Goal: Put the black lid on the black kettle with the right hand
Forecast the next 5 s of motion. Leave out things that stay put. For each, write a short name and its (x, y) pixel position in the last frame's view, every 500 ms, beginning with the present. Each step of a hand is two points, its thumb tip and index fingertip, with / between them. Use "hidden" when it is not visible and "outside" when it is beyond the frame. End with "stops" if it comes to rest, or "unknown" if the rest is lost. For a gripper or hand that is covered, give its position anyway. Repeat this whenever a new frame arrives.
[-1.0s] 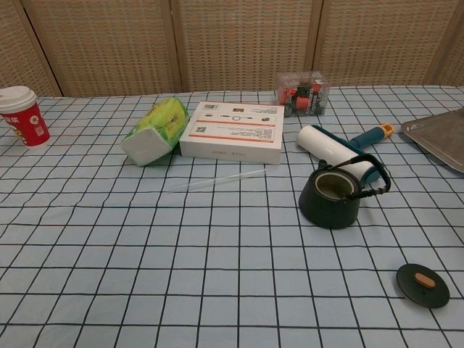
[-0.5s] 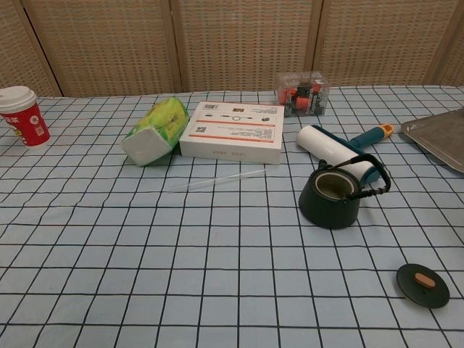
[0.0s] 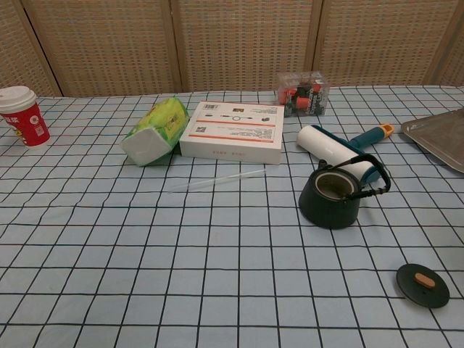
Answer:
black lid with wooden knob: (423, 286) (423, 286) (423, 286) (423, 286) (423, 286) (420, 272) (413, 217) (370, 183) (337, 170) (339, 167) (336, 178)
right robot hand: outside (463, 308)/(426, 244) (456, 317)/(406, 252) (445, 317)/(400, 260) (432, 313)/(402, 265) (429, 300)/(397, 250) (420, 245)/(389, 196) (376, 209)/(351, 163) (342, 191)/(322, 153) (341, 184)/(325, 149) (341, 196)/(322, 162)

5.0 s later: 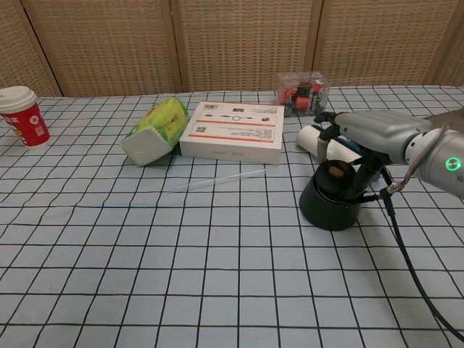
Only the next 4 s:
right robot hand: (341, 196)/(322, 162) (336, 190)/(314, 152) (347, 192)/(319, 144) (355, 207)/(327, 160) (348, 215)/(321, 168) (341, 220)/(315, 173) (342, 225)/(317, 180) (339, 226)/(312, 180) (378, 218)/(335, 148)

